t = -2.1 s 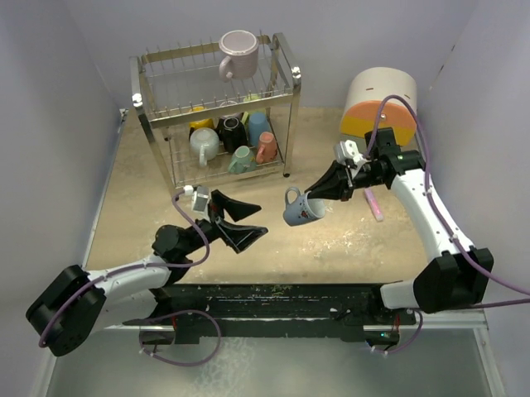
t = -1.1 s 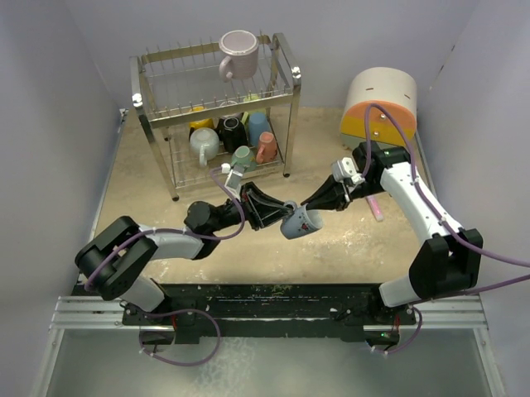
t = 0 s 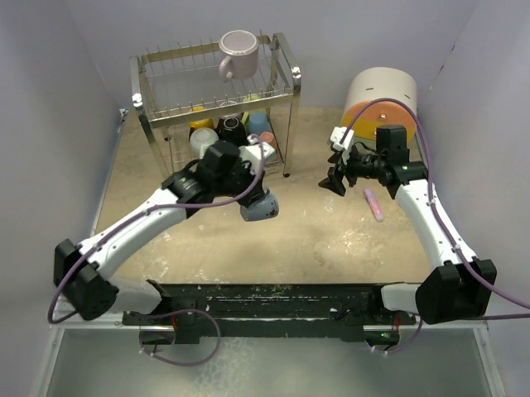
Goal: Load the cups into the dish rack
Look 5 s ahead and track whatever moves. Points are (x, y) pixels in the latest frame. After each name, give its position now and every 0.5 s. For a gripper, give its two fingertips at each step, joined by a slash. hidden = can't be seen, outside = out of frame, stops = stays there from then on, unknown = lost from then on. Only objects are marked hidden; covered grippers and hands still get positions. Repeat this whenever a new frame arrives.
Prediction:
blue-grey mug: (259, 207) (255, 217) (254, 224) (253, 230) (255, 227) (258, 224) (259, 222) (261, 222) (267, 222) stops
robot's left gripper: (263, 195)/(265, 196) (259, 221)/(260, 223) (261, 222)/(262, 227) (268, 210)/(273, 221) (261, 252)/(261, 252) (250, 244)/(250, 244) (249, 231)/(249, 231) (252, 231)/(252, 231) (259, 211)/(259, 211) (249, 202)/(255, 203) (255, 237)/(268, 241)
robot's right gripper: (318, 183)/(327, 161) (329, 173)/(343, 155) (330, 173)/(344, 155) (331, 173)/(345, 154) (332, 174)/(345, 156) (317, 189)/(324, 174) (281, 191)/(281, 191) (268, 209)/(268, 209) (273, 224)/(273, 224) (280, 221)/(280, 219) (301, 189)/(302, 181)

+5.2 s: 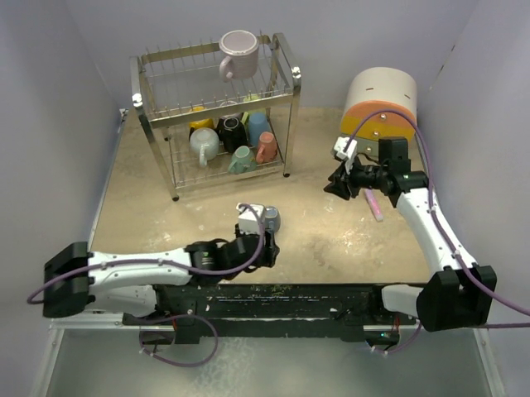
blue-grey mug: (271, 220) hidden hidden hidden hidden hidden hidden hidden hidden (216, 165) (216, 163)
robot's left gripper: (261, 244)/(278, 247) (266, 236)/(280, 236) (268, 228)/(279, 228) (270, 226)/(273, 226) (265, 226)/(269, 227) (250, 210)/(253, 211) (215, 189)/(218, 189) (208, 174)/(212, 175) (210, 176)/(213, 176) (210, 174)/(213, 174) (211, 171)/(214, 172)
robot's right gripper: (322, 189)/(326, 180) (327, 187)/(332, 177) (328, 186)/(333, 177) stops

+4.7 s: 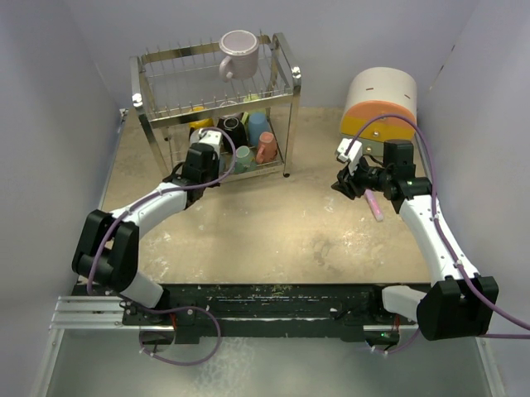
robot's left gripper: (211, 173)/(214, 174) (210, 172)/(214, 172) (211, 172)/(215, 172) (208, 170)/(217, 171) (207, 171)/(223, 173) (207, 180)/(225, 182) (207, 185)/(226, 189) (213, 189)/(233, 196) (211, 179)/(230, 191) (200, 170)/(221, 184) (179, 147)/(207, 162)
robot's right gripper: (332, 185)/(337, 175) (332, 185)/(337, 175) (332, 185)/(338, 175) (332, 185)/(338, 175) (332, 185)/(338, 175) (332, 185)/(338, 175) (332, 185)/(338, 175) (333, 185)/(340, 174) (337, 186)/(346, 171) (339, 185)/(350, 169) (351, 153)/(377, 123)

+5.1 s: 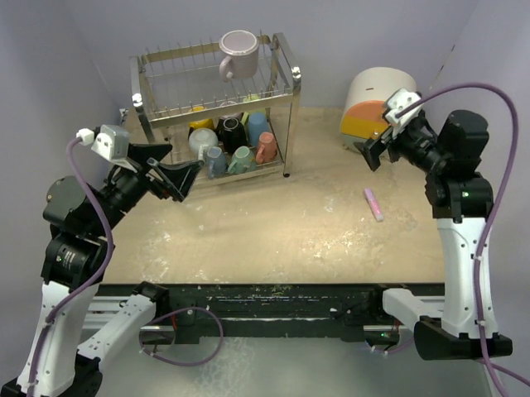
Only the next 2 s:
robot's left gripper: (173, 143)/(202, 159) (171, 133)/(201, 149) (168, 131)/(198, 150) (173, 136)/(201, 154) (179, 134)/(206, 153)
robot's right gripper: (356, 141)/(385, 112) (371, 117)/(410, 94) (377, 111)/(418, 96) (373, 119)/(413, 102) (376, 120)/(417, 103)

